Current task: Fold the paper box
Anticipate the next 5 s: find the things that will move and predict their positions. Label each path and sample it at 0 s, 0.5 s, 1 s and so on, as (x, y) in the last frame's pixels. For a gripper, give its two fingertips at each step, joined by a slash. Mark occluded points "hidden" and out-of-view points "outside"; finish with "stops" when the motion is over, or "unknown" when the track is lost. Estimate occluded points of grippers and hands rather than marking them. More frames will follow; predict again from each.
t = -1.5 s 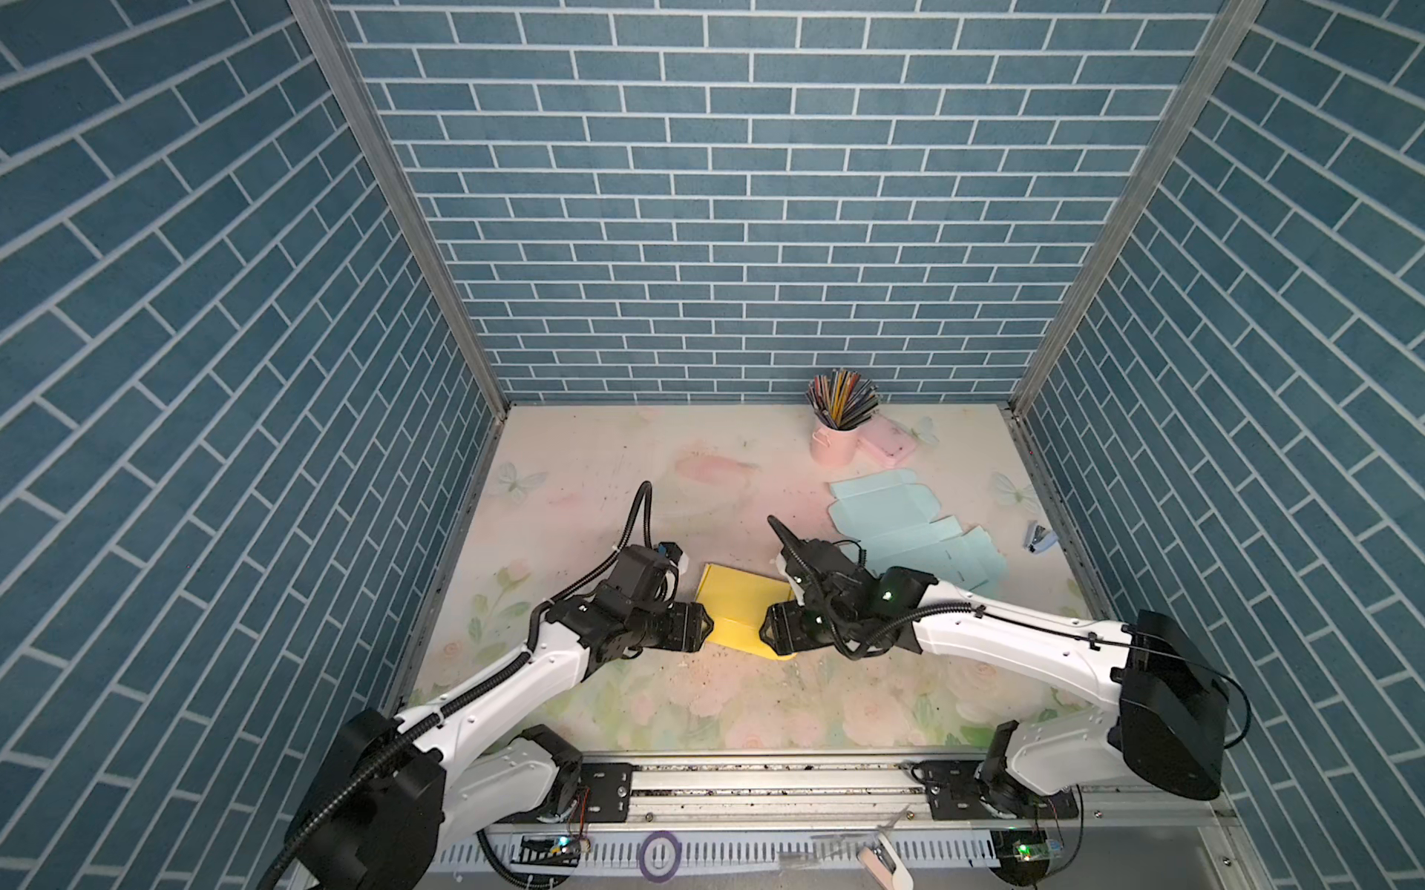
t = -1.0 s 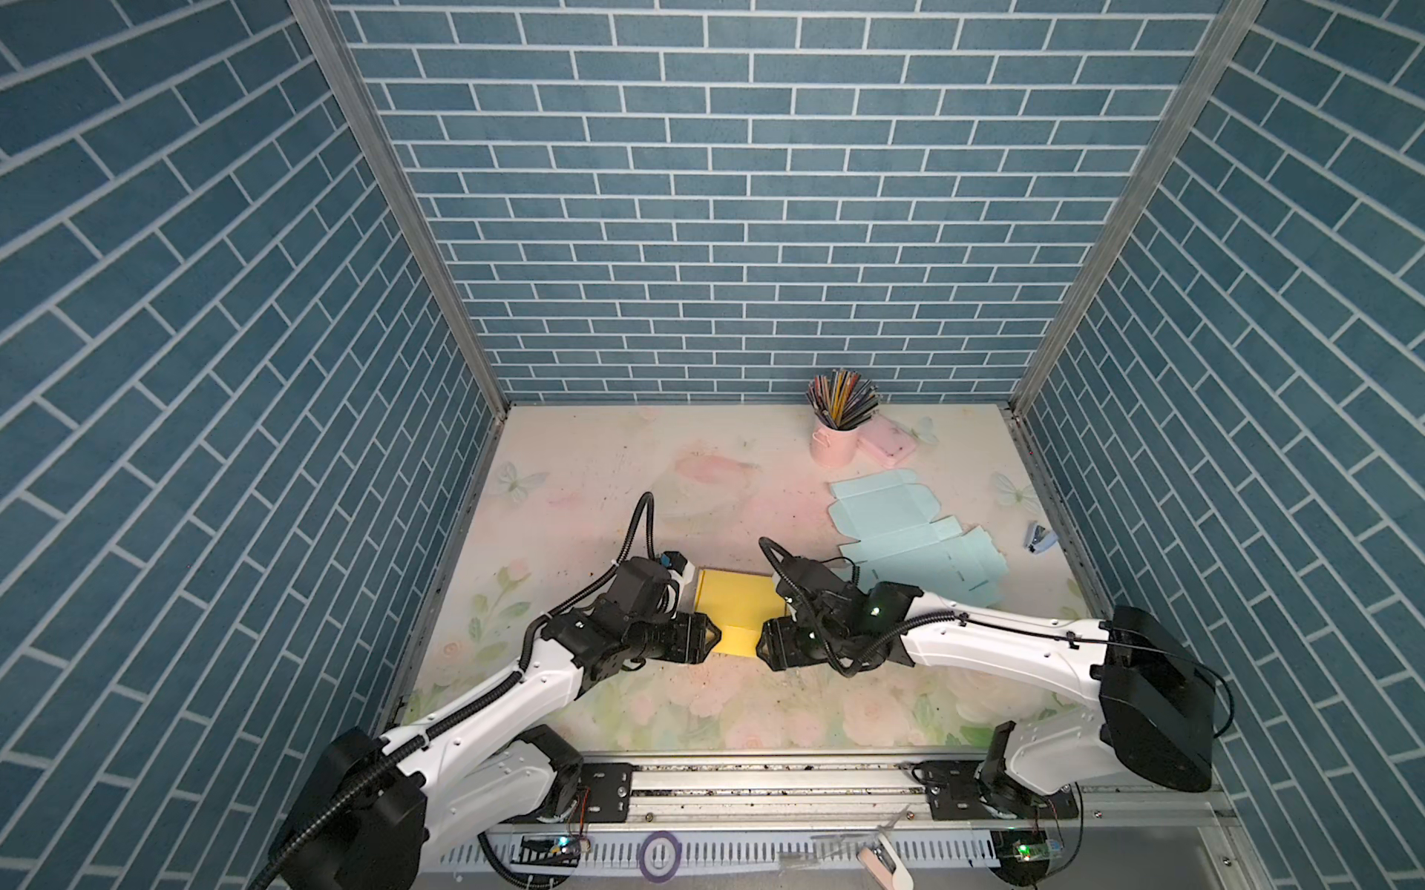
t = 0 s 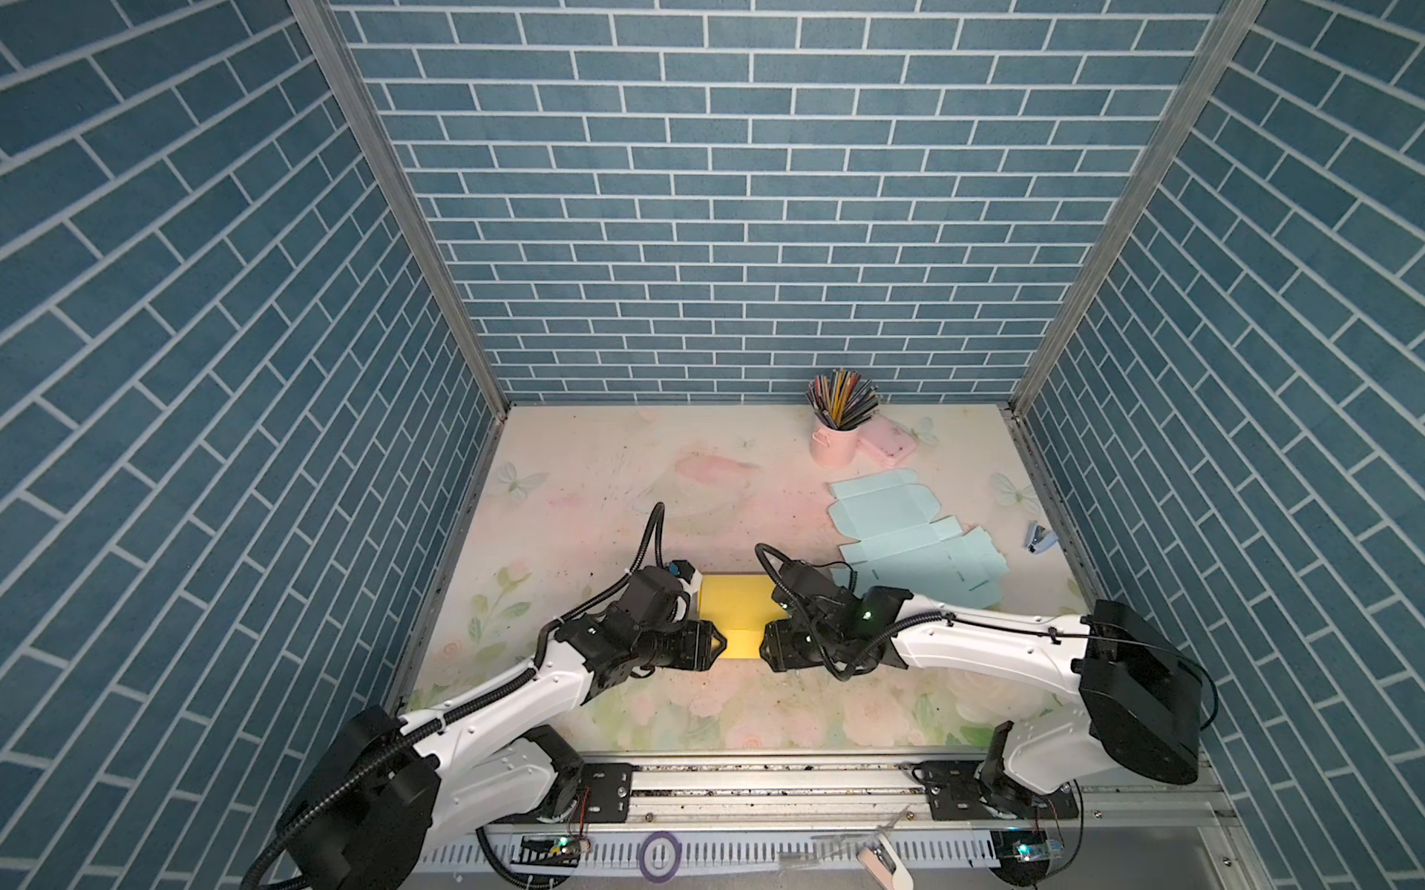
robot's right gripper: (761, 653)/(791, 649) (762, 651)/(780, 650) (774, 647)/(779, 648) (768, 645)/(790, 647) (787, 648)/(817, 649) (798, 602)/(830, 602) (783, 622)/(807, 620) (784, 634)/(807, 632) (789, 651)/(814, 646) (776, 655)/(797, 651) (776, 659)/(796, 655)

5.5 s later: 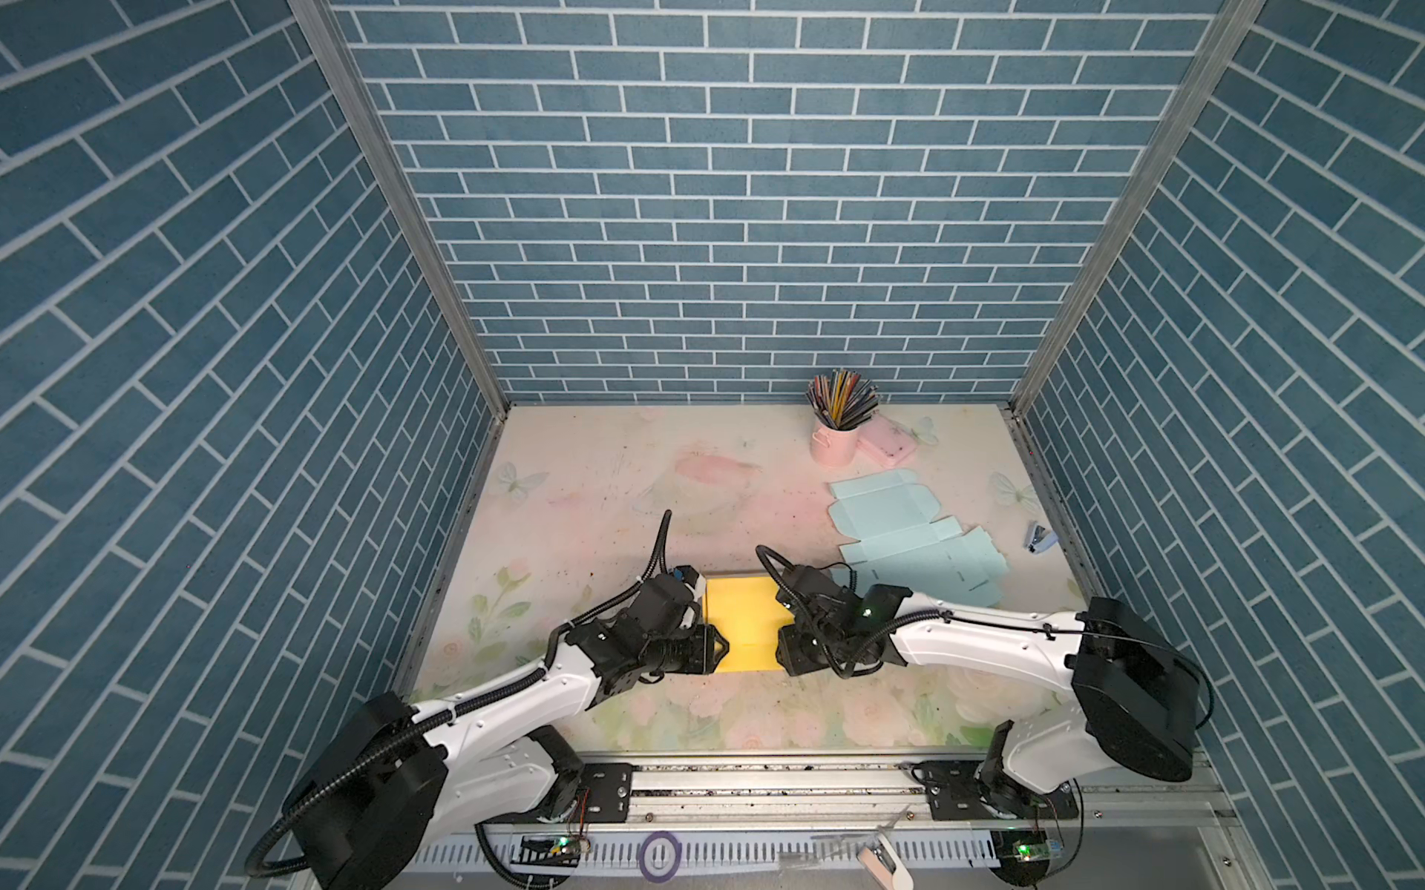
yellow paper box: (748, 623) (752, 619) (758, 606) (765, 580) stops
robot's left gripper: (709, 647)/(728, 648) (706, 652)/(722, 653) (711, 645)/(727, 647) (718, 637)/(734, 639) (699, 608)/(727, 611) (712, 569)/(735, 568) (728, 590)/(749, 590) (729, 595)/(748, 596) (714, 592)/(742, 592) (720, 566)/(746, 566) (721, 575)/(745, 575)
robot's right gripper: (778, 658)/(798, 653) (782, 658)/(803, 653) (794, 652)/(820, 644) (806, 637)/(837, 631) (804, 584)/(834, 583) (790, 595)/(815, 596) (788, 598)/(810, 600) stops

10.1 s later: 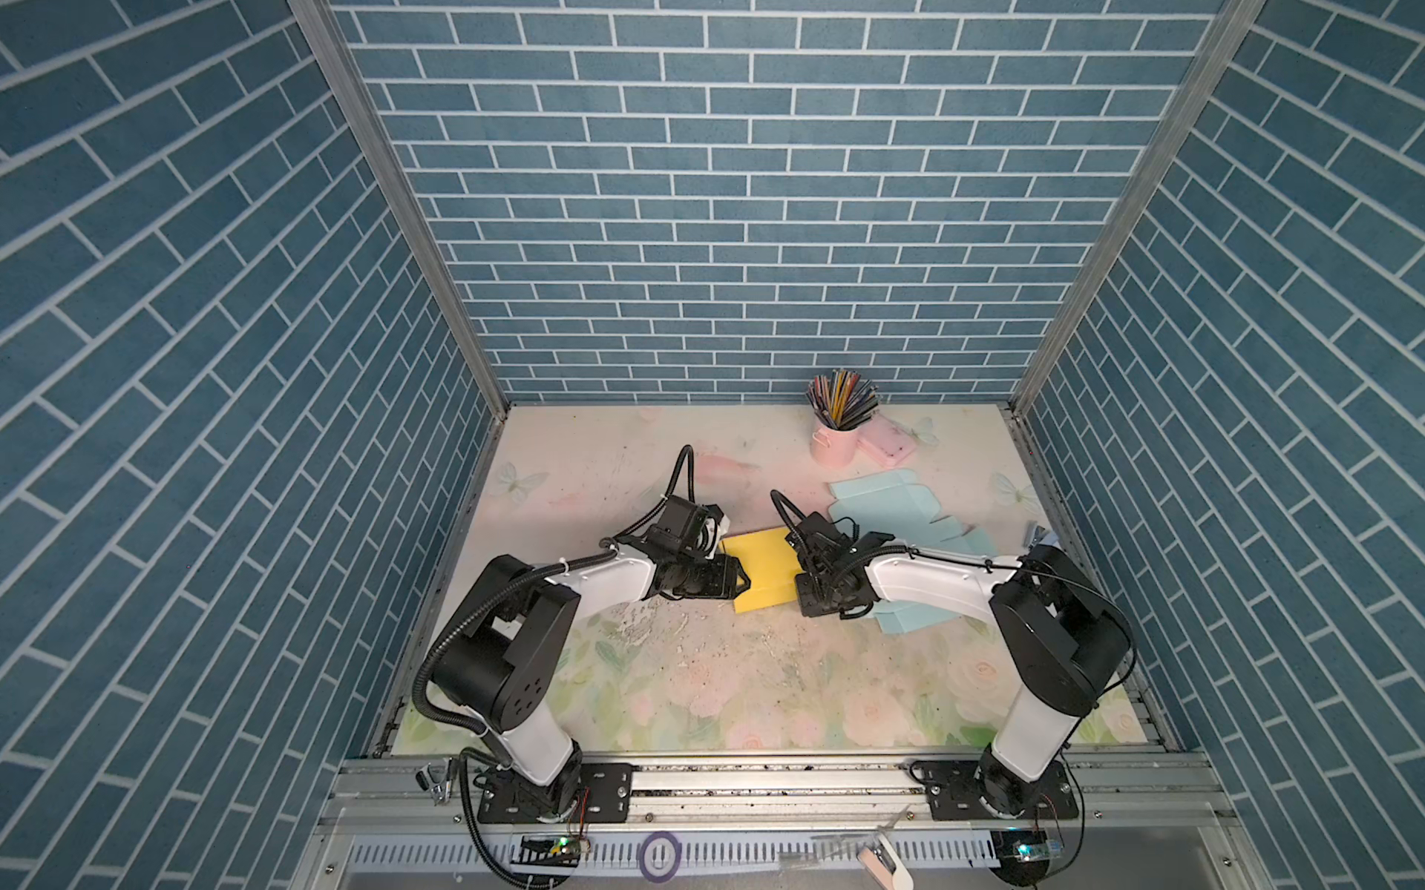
yellow paper box: (766, 567) (766, 565) (766, 565) (764, 567) (753, 564) (745, 565) (746, 566) (748, 567) (734, 551) (714, 508) (710, 491)
robot's left gripper: (723, 585)/(749, 585) (703, 530)/(735, 528) (736, 504)/(767, 503) (757, 541)/(784, 541) (749, 537)/(778, 537) (688, 512)/(731, 507) (688, 597)/(728, 595) (700, 592)/(733, 586) (694, 548)/(721, 539) (675, 493)/(700, 483) (671, 484)/(700, 471)
robot's right gripper: (809, 601)/(824, 598) (811, 602)/(826, 599) (813, 593)/(819, 593) (803, 578)/(804, 578) (789, 576)/(791, 576) (789, 575)/(808, 574) (767, 517)/(794, 515) (759, 543)/(784, 541) (754, 557)/(777, 555) (726, 508)/(749, 507) (721, 484)/(747, 484)

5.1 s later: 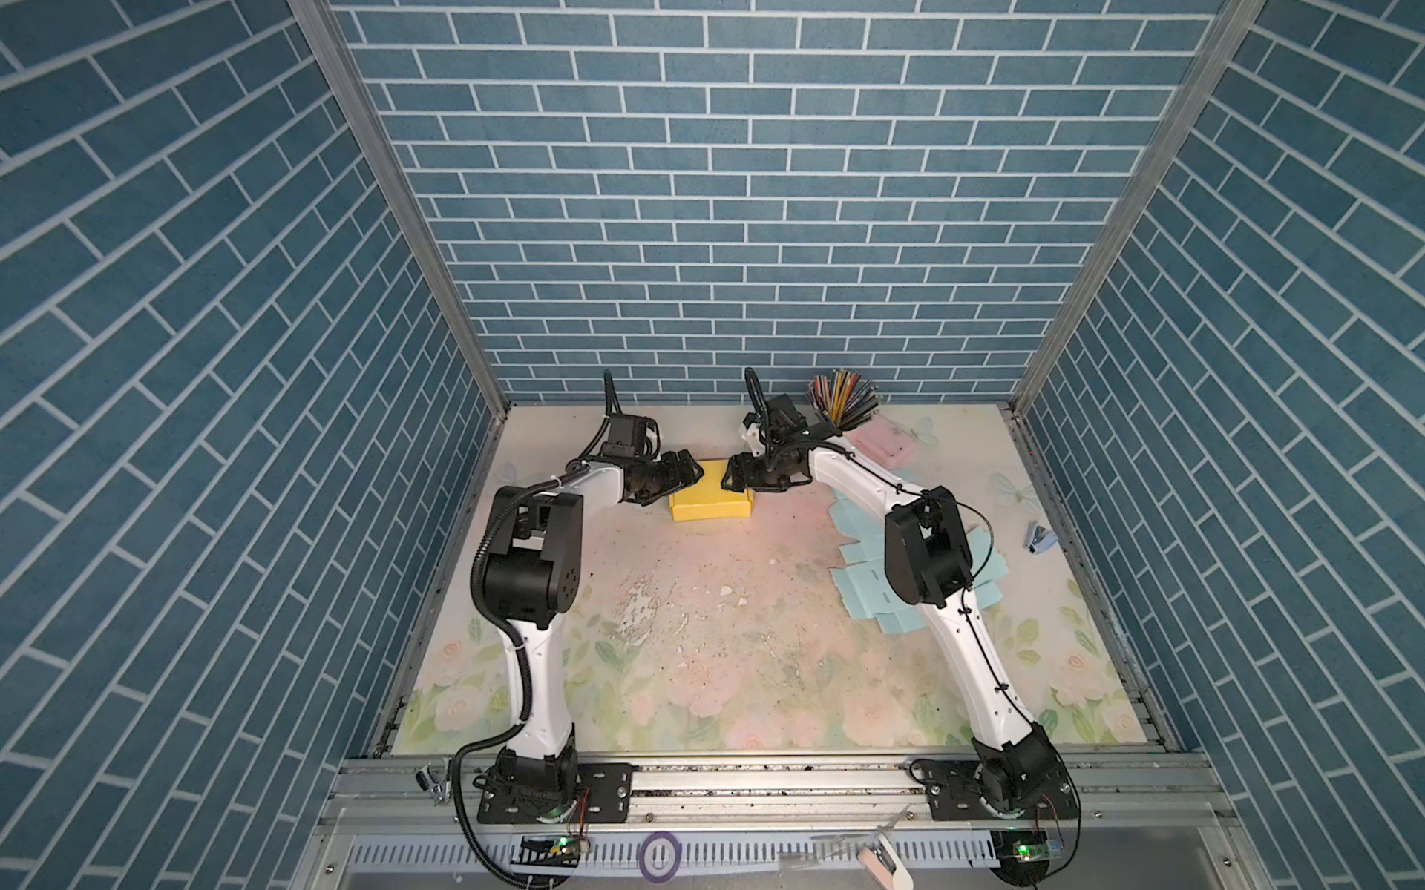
yellow paper box: (710, 489) (715, 492) (715, 492) (715, 492) (715, 492) (715, 492) (690, 491) (647, 489) (605, 488) stops
light blue flat box blank: (911, 552) (911, 552) (911, 552) (900, 549) (895, 547) (895, 547) (870, 545) (828, 541) (785, 537) (787, 544) (800, 553)
robot's left gripper: (669, 485)/(701, 470) (655, 497)/(698, 483) (744, 594)/(786, 602) (819, 605)/(847, 608) (838, 579)/(849, 579) (826, 581)/(846, 577) (837, 575)/(838, 575) (761, 573)/(761, 572) (716, 573)/(716, 572) (752, 600)/(763, 592) (784, 600)/(806, 595)
robot's right gripper: (721, 487)/(748, 486) (746, 479)/(785, 475) (848, 570)/(892, 571) (884, 599)/(925, 614) (894, 590)/(932, 605) (901, 591)/(940, 607) (908, 595)/(948, 610) (907, 595)/(946, 610) (904, 593)/(942, 608) (890, 610)/(924, 631) (882, 607)/(910, 635)

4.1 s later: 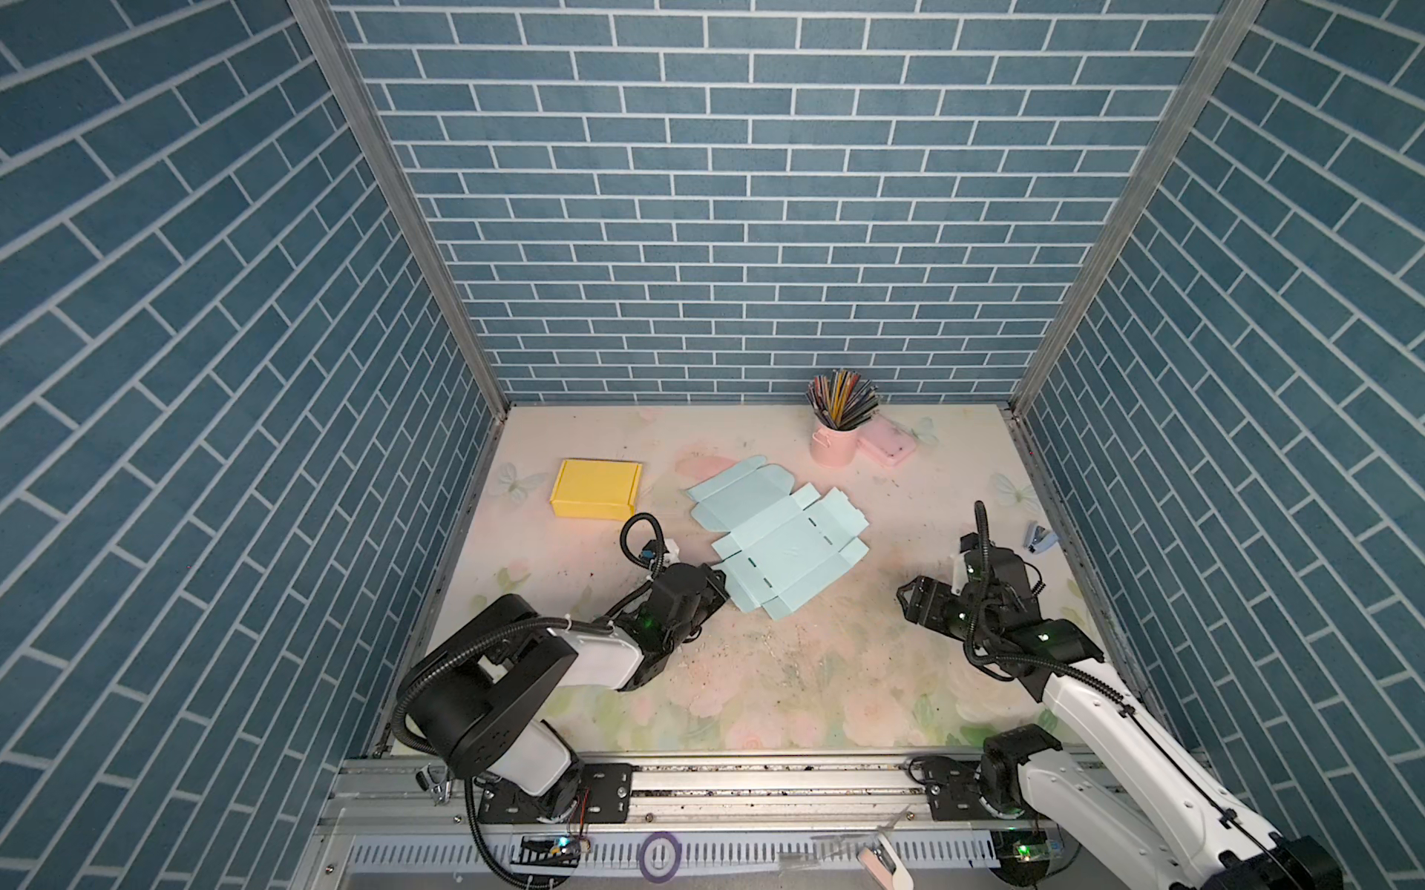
light blue flat box blank: (777, 536) (790, 546) (803, 555) (812, 564) (811, 569) (824, 591) (828, 596) (826, 595) (815, 588) (790, 594) (784, 608)
robot's left gripper: (722, 574)/(723, 574) (758, 607)/(770, 600) (783, 565)/(809, 563) (762, 529)/(788, 530) (755, 548)/(780, 545) (777, 606)/(803, 601) (780, 608)/(804, 602) (780, 608)/(804, 601) (760, 614)/(784, 607) (743, 549)/(746, 548) (770, 510)/(770, 510)
robot's right gripper: (900, 592)/(937, 607) (890, 619)/(921, 643) (880, 602)/(907, 630) (865, 579)/(889, 605) (856, 567)/(875, 587) (865, 582)/(882, 596) (884, 602)/(894, 610) (891, 605)/(898, 611) (894, 589)/(895, 589) (842, 551)/(843, 551) (821, 544)/(822, 544)

